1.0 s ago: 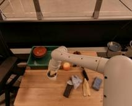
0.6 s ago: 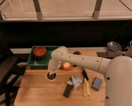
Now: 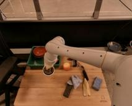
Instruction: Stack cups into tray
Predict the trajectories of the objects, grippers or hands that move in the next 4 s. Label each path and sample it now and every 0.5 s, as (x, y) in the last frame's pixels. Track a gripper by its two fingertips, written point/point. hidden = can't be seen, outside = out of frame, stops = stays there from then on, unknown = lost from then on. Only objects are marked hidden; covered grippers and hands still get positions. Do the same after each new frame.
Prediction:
white paper cup with dark contents: (49, 71) (44, 59) (44, 58) (48, 56) (51, 55) (50, 55) (49, 56) (48, 59) (50, 60)
robot's right gripper: (47, 69)/(46, 68) (42, 57)/(41, 56) (42, 56)/(41, 56) (46, 54)/(46, 53) (50, 52)/(50, 51) (49, 53)/(48, 52) (48, 56)/(46, 52) (49, 61)/(44, 53) (49, 61)/(44, 52)

